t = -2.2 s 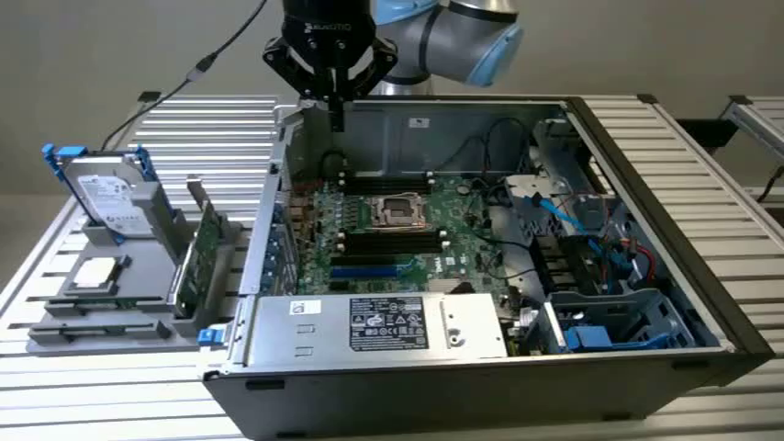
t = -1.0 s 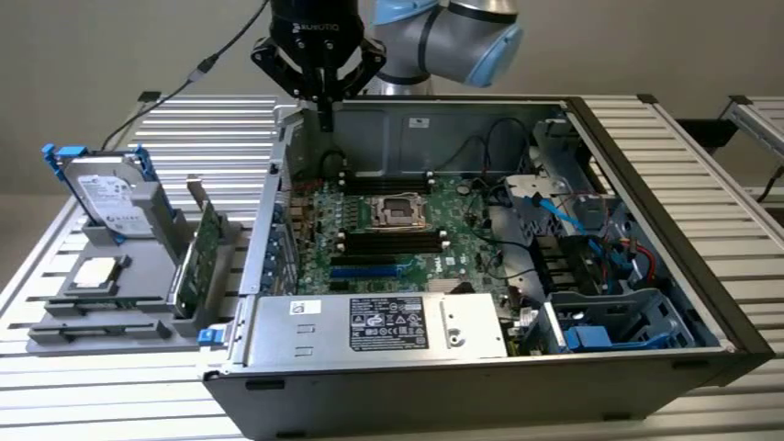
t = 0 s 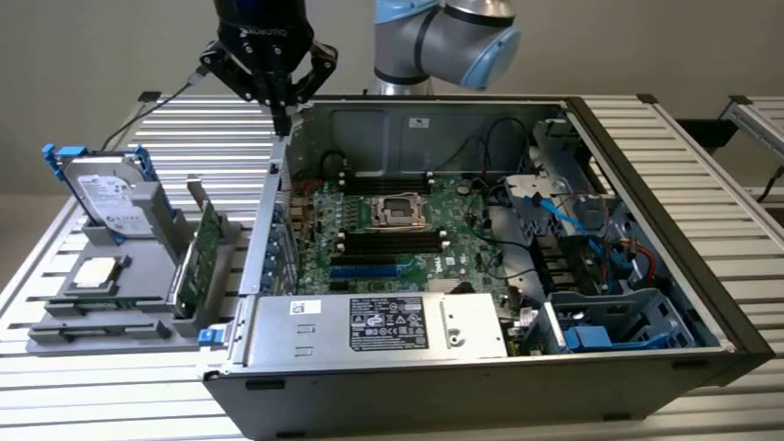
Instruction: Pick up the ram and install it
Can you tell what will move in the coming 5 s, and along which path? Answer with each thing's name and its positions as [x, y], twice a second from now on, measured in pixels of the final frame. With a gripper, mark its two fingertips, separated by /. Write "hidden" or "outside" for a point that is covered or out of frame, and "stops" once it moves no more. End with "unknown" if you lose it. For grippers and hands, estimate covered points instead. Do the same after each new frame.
gripper: [283, 130]/[283, 130] [262, 133]/[262, 133] [241, 134]/[241, 134] [220, 136]/[220, 136] [199, 138]/[199, 138] [181, 143]/[180, 143] [165, 149]/[164, 149] [148, 156]/[147, 156] [130, 163]/[130, 163] [115, 173]/[114, 173] [101, 184]/[100, 184]

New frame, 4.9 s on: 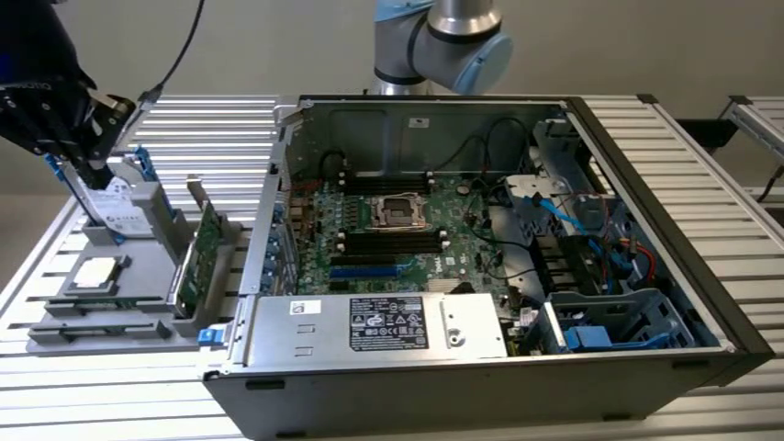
gripper: [104, 182]/[103, 181] [90, 193]/[89, 193] [78, 204]/[77, 204] [71, 211]/[70, 211] [71, 211]/[70, 211] [71, 211]/[70, 211] [71, 211]/[70, 211] [71, 213]/[71, 213] stops

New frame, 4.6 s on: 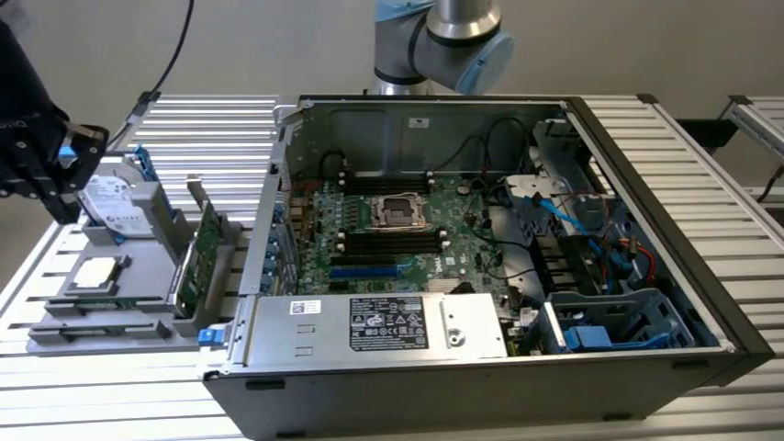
gripper: [71, 217]/[70, 217] [70, 219]/[69, 219] [70, 221]/[69, 221] [72, 226]/[71, 226] [74, 229]/[73, 230] [74, 231]/[73, 231] stops

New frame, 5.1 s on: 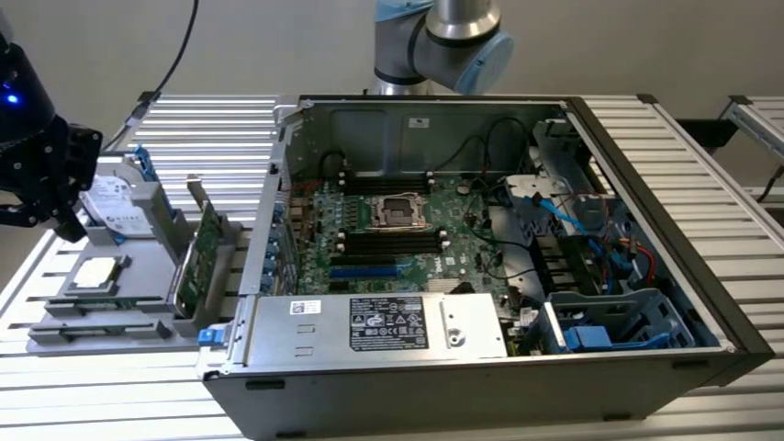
gripper: [73, 237]/[73, 237] [73, 238]/[73, 238] [74, 238]/[73, 239] [74, 239]/[74, 240] [73, 240]/[72, 240] [79, 233]/[66, 247] [77, 233]/[60, 253] [77, 243]/[60, 264] [77, 254]/[61, 275] [77, 265]/[62, 286] [77, 274]/[64, 296]

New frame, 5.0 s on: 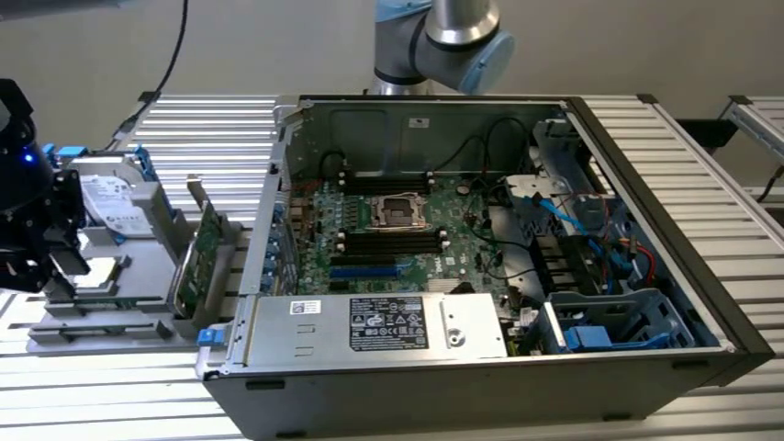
gripper: [77, 274]/[64, 296] [79, 282]/[67, 305] [81, 289]/[69, 311] [83, 295]/[72, 317] [87, 300]/[77, 321] [91, 304]/[81, 326] [95, 308]/[86, 330] [99, 313]/[90, 334] [101, 317]/[93, 338] [107, 316]/[99, 337] [108, 317]/[100, 337]

